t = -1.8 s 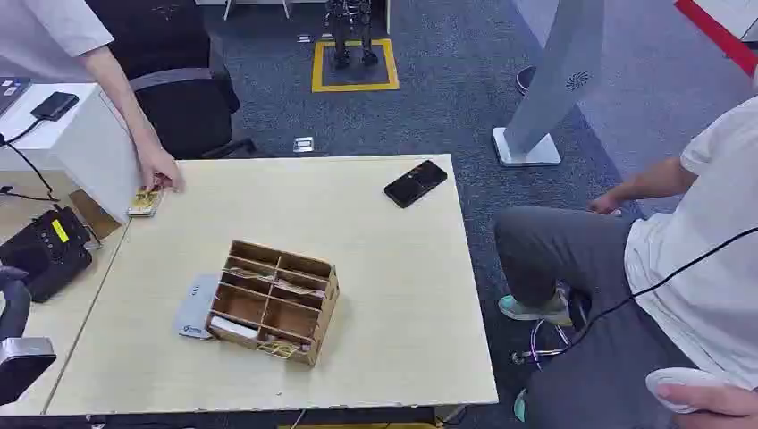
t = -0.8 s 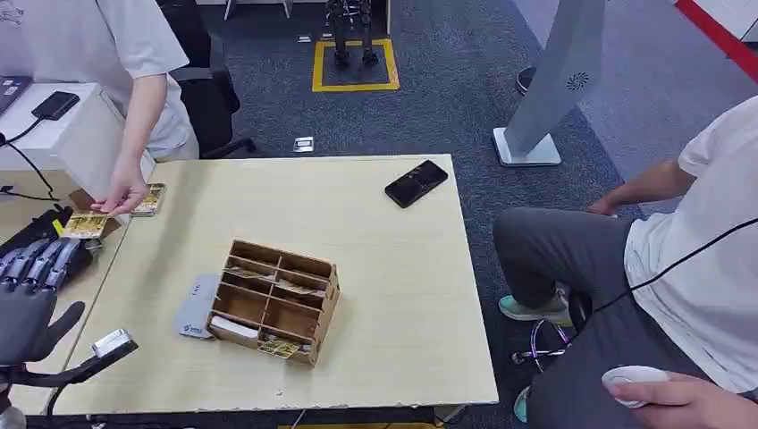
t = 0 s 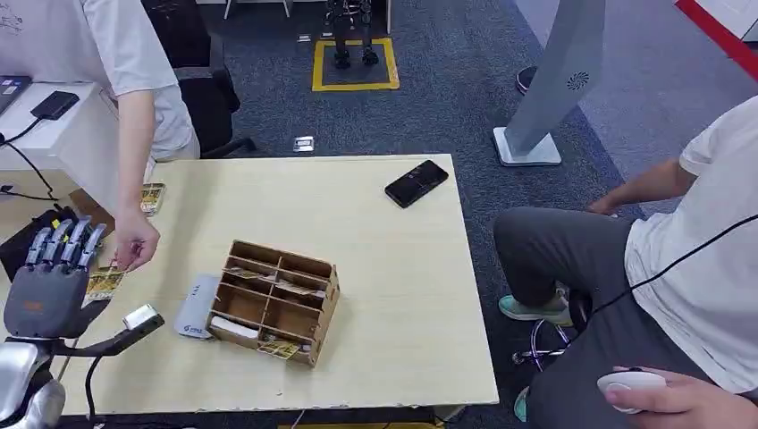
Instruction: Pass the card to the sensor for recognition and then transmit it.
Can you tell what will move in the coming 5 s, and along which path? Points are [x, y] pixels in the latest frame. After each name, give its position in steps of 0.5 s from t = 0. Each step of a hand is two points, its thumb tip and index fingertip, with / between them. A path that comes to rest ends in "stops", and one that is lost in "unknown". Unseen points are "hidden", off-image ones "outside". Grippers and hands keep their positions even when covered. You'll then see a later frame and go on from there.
yellow picture card: [103, 283] [104, 263] [102, 264] [98, 265] [97, 268] [98, 274] [111, 286] [122, 291] [135, 282] [155, 273] [173, 274]
round white controller: [632, 391] [640, 406] [644, 417] [657, 412] [673, 395] [668, 395] [618, 384] [582, 368] [570, 349] [566, 344] [571, 356]
robot hand: [107, 299]/[103, 225] [110, 279]/[95, 207] [108, 281]/[94, 218] [97, 267]/[95, 252] [98, 268]/[94, 256] [95, 268]/[90, 257] [101, 280]/[93, 273] [109, 287]/[100, 280] [123, 279]/[116, 272] [145, 270]/[138, 263] [165, 271]/[159, 264]
human hand on the left: [121, 267]/[129, 269] [123, 250]/[130, 252] [120, 249]/[127, 250] [116, 257]/[123, 265] [166, 186]/[175, 196] [158, 167]/[169, 177] [159, 165]/[174, 171] [159, 164]/[176, 169] [158, 164]/[173, 171] [155, 165]/[169, 175] [154, 165]/[167, 175]
human hand on the right: [606, 396]/[630, 418] [614, 409]/[621, 385] [622, 421]/[625, 395] [638, 416]/[642, 389] [669, 370]/[635, 402] [670, 374]/[629, 401] [618, 366]/[586, 393] [581, 354]/[555, 380] [569, 337]/[544, 361] [564, 331]/[539, 354] [570, 343]/[545, 367]

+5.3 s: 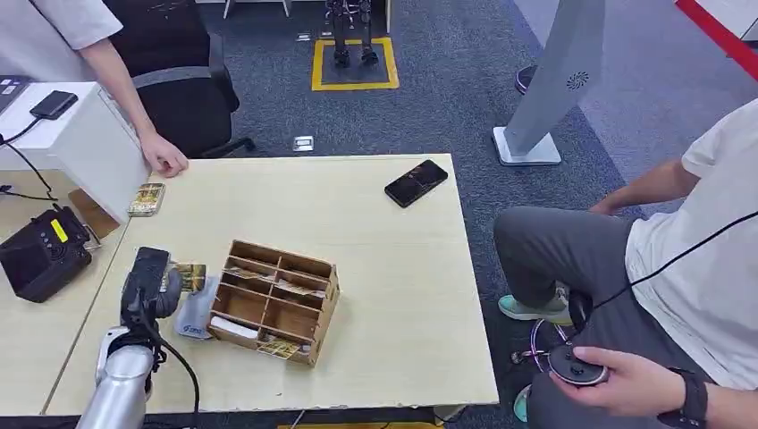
yellow picture card: [181, 277] [187, 287] [187, 297] [185, 303] [188, 305] [161, 272] [109, 213] [101, 207] [57, 180] [54, 160] [51, 153]
yellow picture card: [249, 276] [249, 276] [249, 276] [249, 276] [251, 276] [257, 277] [264, 280] stops
wooden compartment organizer: [272, 302] [272, 302] [272, 302] [272, 302] [275, 302] [283, 304] [291, 306] stops
light grey card reader: [199, 306] [199, 306] [199, 306] [199, 306] [202, 306] [211, 308] [220, 309] stops
round white controller: [578, 365] [580, 367] [574, 365] [573, 357] [596, 353] [616, 344] [616, 324] [591, 279] [590, 282] [590, 282] [598, 296]
robot hand: [174, 274]/[169, 267] [180, 282]/[174, 275] [177, 292]/[171, 282] [175, 299]/[167, 284] [178, 302]/[172, 287] [147, 271]/[138, 258] [89, 216]/[77, 209] [82, 210]/[65, 204] [50, 178]/[36, 166] [49, 158]/[36, 145] [58, 156]/[41, 136]
human hand on the left: [154, 166]/[166, 175] [159, 165]/[169, 173] [118, 73]/[124, 95] outside outside outside outside outside [97, 178]/[103, 187] [77, 152]/[82, 167] [73, 149]/[80, 158]
human hand on the right: [576, 352]/[551, 376] [577, 354]/[553, 379] [569, 353]/[548, 377] [571, 345]/[547, 366] [599, 337]/[564, 357] [616, 323]/[581, 347] [608, 299]/[583, 326] [566, 275]/[563, 297] [565, 281]/[560, 302] [565, 280]/[560, 301] [573, 297]/[568, 313]

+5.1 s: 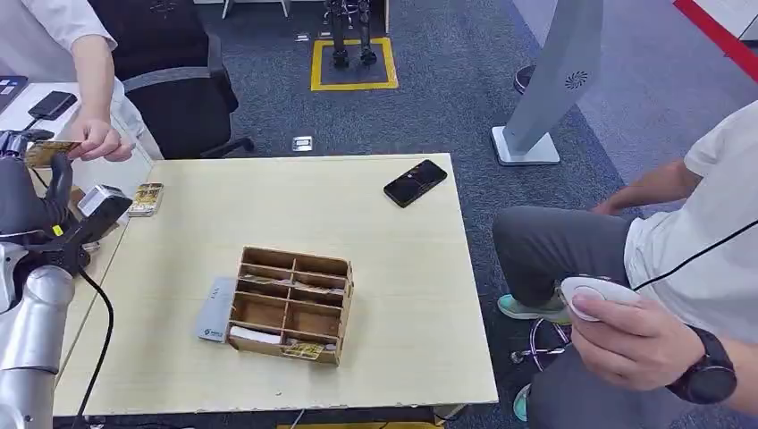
yellow picture card: [51, 152] [122, 179] [145, 193] [168, 204] [194, 214] [188, 213] [181, 211] stops
round white controller: [600, 300] [684, 227] [715, 201] [709, 203] [699, 207] [681, 216] [663, 225] [659, 229] [654, 231] [651, 235] [651, 238]
robot hand: [60, 156]/[43, 135] [76, 169]/[15, 143] [78, 172]/[8, 148] [169, 231]/[142, 189] [282, 306]/[311, 239] [278, 304]/[310, 242] [275, 302]/[309, 245] [270, 308]/[303, 251] [259, 313]/[297, 258] [252, 313]/[290, 257] [251, 313]/[289, 258]
human hand on the left: [73, 149]/[80, 156] [126, 167]/[141, 171] [145, 181]/[157, 184] [180, 190]/[190, 194] [221, 198]/[230, 204] [235, 216]/[246, 225] [249, 233]/[263, 247] [240, 241]/[253, 255] [201, 254]/[213, 263] [176, 271]/[185, 284] [215, 211]/[238, 219]
human hand on the right: [574, 301]/[570, 316] [654, 216]/[656, 242] [693, 184]/[693, 208] [685, 187]/[687, 208] [669, 193]/[673, 213] [651, 204]/[657, 225] [632, 216]/[642, 236] [629, 219]/[638, 239] [624, 224]/[634, 244] [622, 228]/[632, 248] [620, 232]/[632, 251]

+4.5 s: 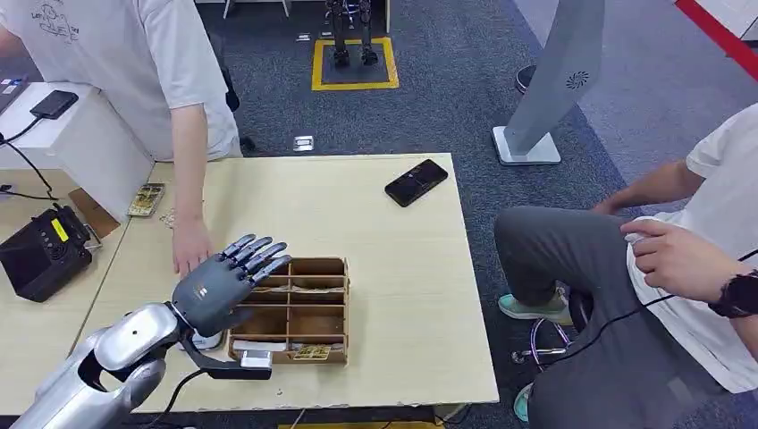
robot hand: [252, 313]/[290, 257] [251, 313]/[289, 258] [247, 312]/[282, 257] [241, 311]/[271, 256] [237, 310]/[262, 254] [236, 308]/[263, 251] [236, 306]/[265, 249] [237, 304]/[267, 246] stops
human hand on the left: [176, 271]/[185, 284] [215, 211]/[238, 219] [231, 187]/[259, 193] stops

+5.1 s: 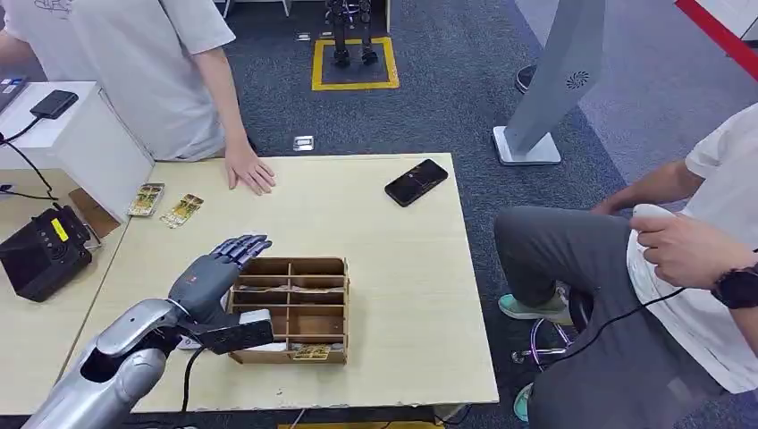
yellow picture card: [261, 289] [250, 292] [250, 297] [250, 297] [248, 299] [244, 296] [241, 293] [239, 292] [216, 251] [128, 146] [48, 79]
wooden compartment organizer: [289, 311] [287, 320] [287, 327] stops
round white controller: [655, 223] [656, 224] [656, 225] [662, 220] [692, 206] [701, 203] [711, 199] [713, 193] [704, 194] [690, 207] [680, 218]
robot hand: [240, 301]/[271, 243] [252, 292]/[259, 268] [248, 281]/[257, 274] [248, 281]/[258, 275] [245, 281]/[256, 275] [242, 276]/[254, 271] [239, 271]/[251, 267] [237, 268]/[250, 264] [208, 227]/[221, 223] [109, 120]/[122, 115] [23, 53]/[35, 46]
human hand on the left: [231, 187]/[261, 194] [219, 177]/[239, 185] [213, 178]/[238, 185] [212, 178]/[238, 185] [211, 179]/[238, 185] [211, 179]/[238, 185] [211, 179]/[238, 185] [213, 179]/[236, 188] [217, 197]/[233, 211] [169, 184]/[174, 201] [92, 122]/[87, 138]
human hand on the right: [631, 223]/[638, 238] [634, 223]/[641, 239] [634, 224]/[641, 239] [637, 219]/[644, 236] [662, 206]/[672, 224] [671, 203]/[680, 222] [679, 199]/[688, 219] [681, 195]/[685, 218] [673, 200]/[667, 225] [662, 215]/[654, 238] [655, 224]/[646, 247]

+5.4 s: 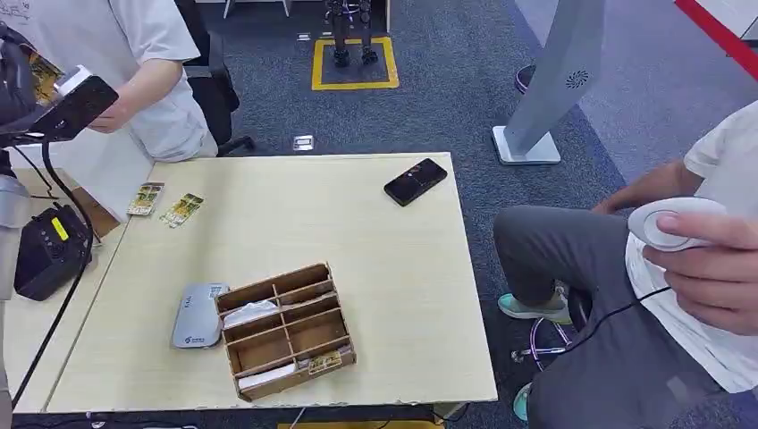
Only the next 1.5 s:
yellow picture card: [41, 77] [86, 131] [150, 217] [189, 272]
round white controller: [678, 224] [733, 320] hidden hidden
robot hand: [17, 53]/[30, 45] [50, 91]/[15, 51] [50, 124]/[4, 84] outside
human hand on the left: [88, 114]/[85, 128] [116, 137]/[113, 153] [163, 208]/[171, 230] [196, 261]/[213, 282]
human hand on the right: [659, 223]/[644, 252] [721, 333]/[723, 354] outside outside

